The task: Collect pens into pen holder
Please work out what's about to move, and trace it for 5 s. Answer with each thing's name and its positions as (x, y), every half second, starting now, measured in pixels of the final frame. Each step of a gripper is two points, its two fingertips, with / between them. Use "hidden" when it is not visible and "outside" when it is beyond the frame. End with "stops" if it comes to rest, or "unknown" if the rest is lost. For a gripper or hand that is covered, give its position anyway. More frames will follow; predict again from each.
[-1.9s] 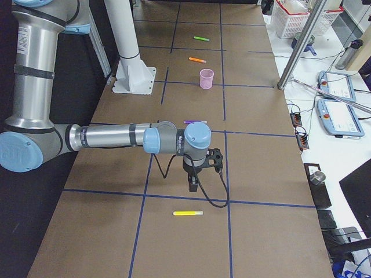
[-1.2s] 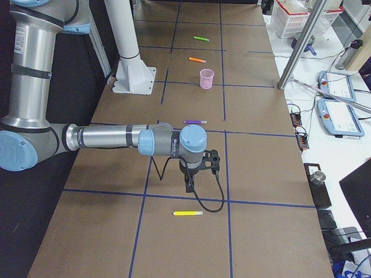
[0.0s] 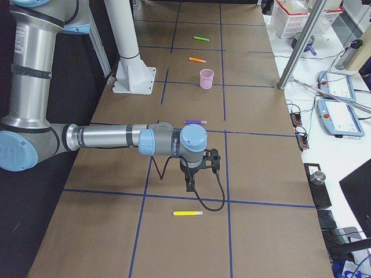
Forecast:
robot's left gripper: outside outside outside/(198, 0) (206, 14)/(203, 16) (207, 25)/(203, 29) (208, 32)/(204, 37) (207, 34)/(204, 38) (206, 35)/(203, 38) stops
robot's right gripper: (188, 168)/(189, 187) (188, 168)/(189, 187) (188, 166)/(190, 186) (190, 163)/(192, 182) (193, 158)/(197, 176) (192, 159)/(195, 178) (191, 161)/(195, 179) stops

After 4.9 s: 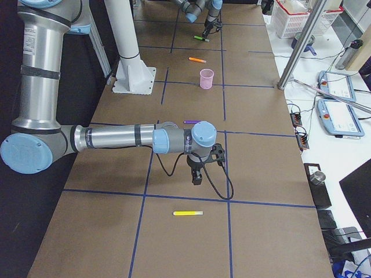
green pen: (202, 38) (205, 43) (208, 48) (210, 53) (212, 60) (213, 66) (211, 69) (209, 72) (208, 75) stops
robot's left gripper: (204, 37)/(203, 38) (208, 38)/(207, 39) (213, 43)/(212, 44) (215, 49)/(215, 50) (219, 58)/(218, 59) (216, 63)/(215, 65) (214, 66)/(212, 69) (217, 60)/(213, 66) (222, 51)/(219, 56) (222, 47)/(218, 52) (222, 47)/(218, 52)
robot's right gripper: (191, 163)/(194, 181) (191, 162)/(195, 180) (192, 162)/(195, 180) (192, 161)/(195, 180) (192, 161)/(196, 180) (192, 162)/(195, 180) (192, 162)/(195, 181) (190, 172)/(193, 191) (187, 193)/(187, 213) (192, 200)/(191, 220) (199, 202)/(197, 220)

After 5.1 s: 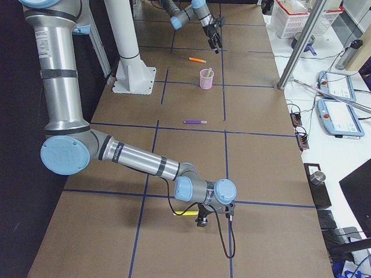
yellow pen: (188, 213) (188, 213) (188, 213) (189, 213) (193, 201) (204, 161) (216, 121) (216, 86) (215, 69) (215, 66) (214, 64)
robot's right gripper: (199, 202)/(197, 220) (196, 205)/(194, 222) (194, 206)/(192, 222) (192, 212)/(192, 216) (197, 206)/(197, 209) (211, 168)/(211, 172) (219, 117)/(220, 120) (219, 77)/(220, 79) (217, 60)/(217, 62) stops

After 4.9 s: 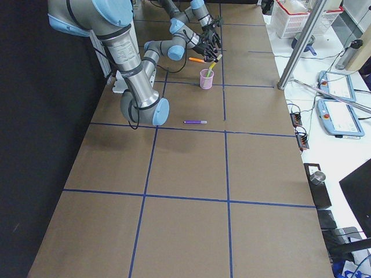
yellow pen: (214, 63) (212, 68) (209, 73) (207, 77) hidden hidden hidden hidden hidden hidden hidden
robot's left gripper: (221, 47)/(217, 52) (221, 47)/(217, 52) (220, 47)/(217, 52) (219, 49)/(216, 54) (212, 50)/(210, 57) (208, 50)/(206, 57) (207, 51)/(205, 57) (203, 55)/(201, 60) (201, 54)/(199, 59) (201, 55)/(199, 59) (202, 57)/(200, 61)
robot's right gripper: (218, 59)/(218, 61) (216, 62)/(215, 65) (214, 55)/(213, 66) (217, 63)/(215, 75) (219, 76)/(216, 89) (221, 86)/(217, 98) (220, 93)/(216, 106) (215, 103)/(214, 116) stops

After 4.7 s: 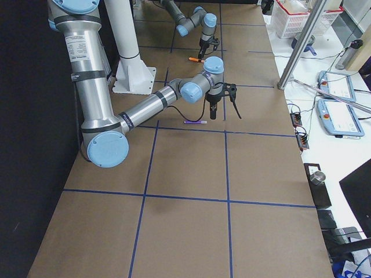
orange pen: (197, 60) (197, 60) (198, 60) (201, 58) (206, 55) (211, 52) hidden hidden hidden hidden hidden
robot's left gripper: (202, 56)/(199, 60) (202, 58)/(200, 61) (202, 59)/(201, 61) (205, 56)/(204, 58) (212, 47)/(211, 48) (216, 48)/(216, 50) (215, 55)/(215, 57) (215, 62)/(215, 64) (215, 65)/(214, 68) (215, 62)/(212, 69) (217, 55)/(213, 61)

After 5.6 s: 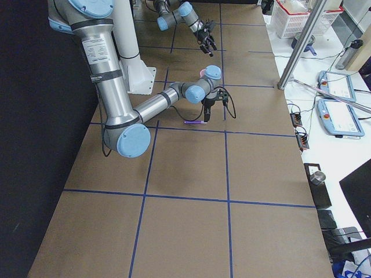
purple pen: (195, 122) (195, 122) (195, 122) (195, 122) (195, 122) (197, 115) (201, 103) (205, 89) (209, 74) (210, 70) (209, 73)
robot's right gripper: (205, 111)/(206, 122) (203, 114)/(203, 124) (199, 116)/(199, 125) (199, 119)/(199, 125) (198, 121)/(198, 124) (199, 119)/(199, 121) (204, 104)/(204, 106) (210, 79)/(210, 82) (215, 68)/(215, 70) (214, 65)/(214, 67) (213, 65)/(213, 67)

